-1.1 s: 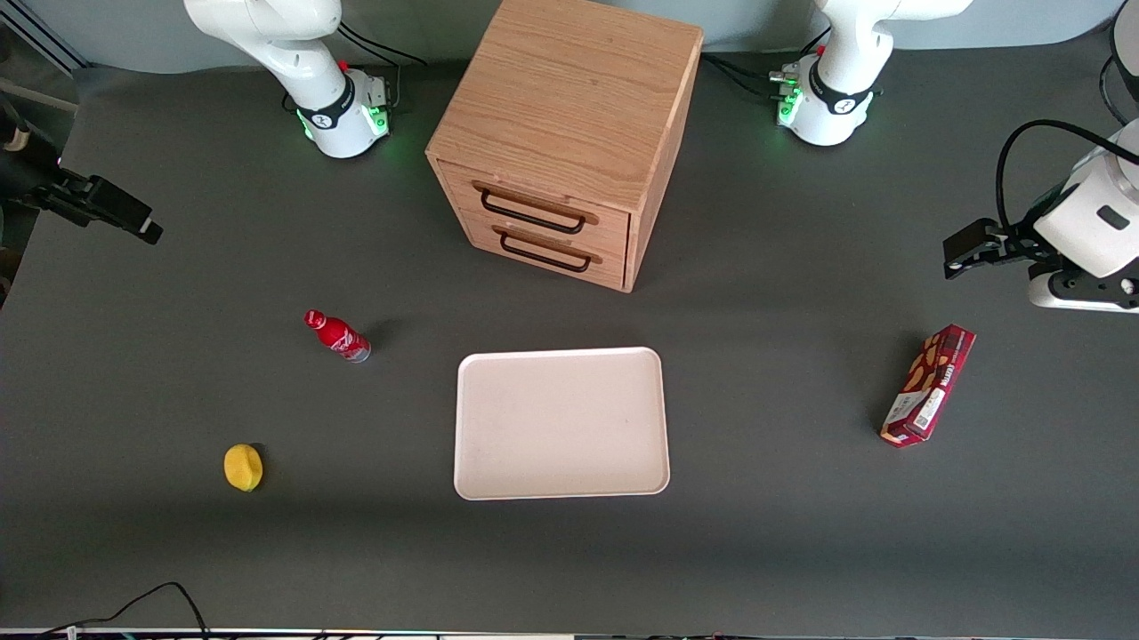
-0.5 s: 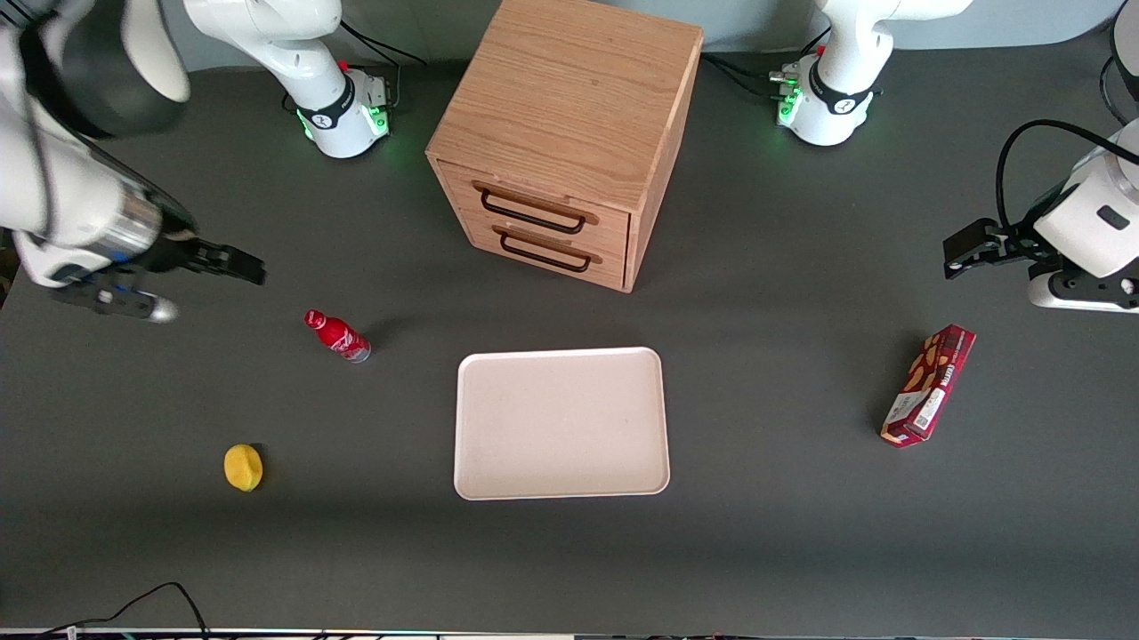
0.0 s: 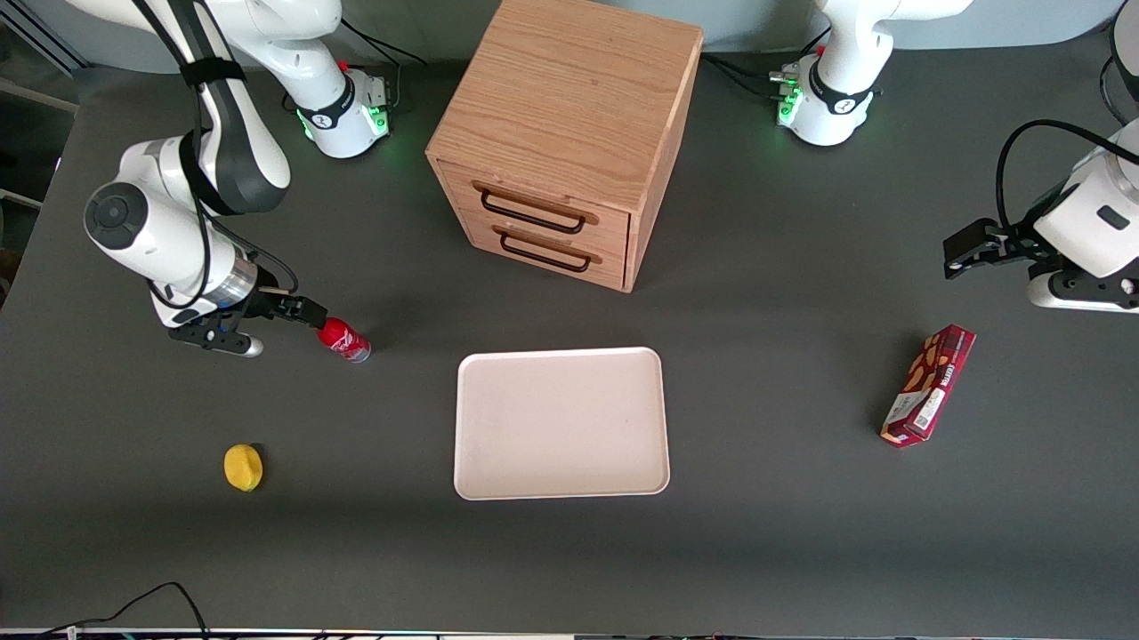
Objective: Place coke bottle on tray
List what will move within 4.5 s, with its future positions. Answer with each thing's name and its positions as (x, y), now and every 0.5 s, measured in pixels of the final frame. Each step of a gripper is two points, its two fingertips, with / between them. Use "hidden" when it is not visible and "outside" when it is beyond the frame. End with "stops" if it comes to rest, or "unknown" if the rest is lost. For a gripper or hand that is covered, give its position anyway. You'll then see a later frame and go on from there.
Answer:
red coke bottle: (340, 338) (340, 338) (351, 348) (362, 358) (377, 373) (453, 445) (470, 463) stops
left gripper: (326, 313)/(322, 325) (333, 318)/(328, 331) (338, 332)/(331, 347) (343, 346)/(335, 362) (353, 364)/(344, 382) (438, 440)/(430, 458) (445, 453)/(434, 469) (340, 352)/(333, 368) (241, 243)/(233, 257) (185, 181)/(178, 194)

